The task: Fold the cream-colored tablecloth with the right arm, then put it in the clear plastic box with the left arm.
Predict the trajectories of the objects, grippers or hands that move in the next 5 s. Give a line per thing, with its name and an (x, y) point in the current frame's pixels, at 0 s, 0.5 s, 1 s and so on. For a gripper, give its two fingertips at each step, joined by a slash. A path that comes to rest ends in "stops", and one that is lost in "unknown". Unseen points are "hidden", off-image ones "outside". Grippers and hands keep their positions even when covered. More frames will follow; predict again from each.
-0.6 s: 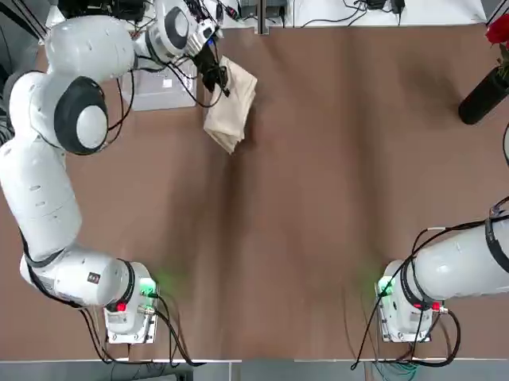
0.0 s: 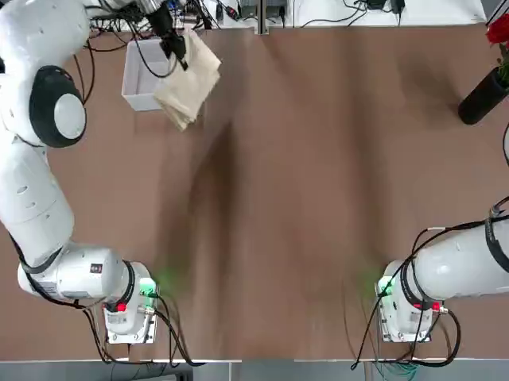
cream folded tablecloth: (189, 80) (174, 73) (158, 66) (156, 67) (156, 66) (161, 68) (164, 74) stops
left gripper: (185, 70)/(187, 67) (171, 65)/(173, 63) (157, 60)/(160, 58) (155, 59)/(157, 56) (156, 57)/(158, 55) (161, 60)/(163, 57) (161, 60)/(163, 51) (158, 46)/(161, 37) outside outside outside

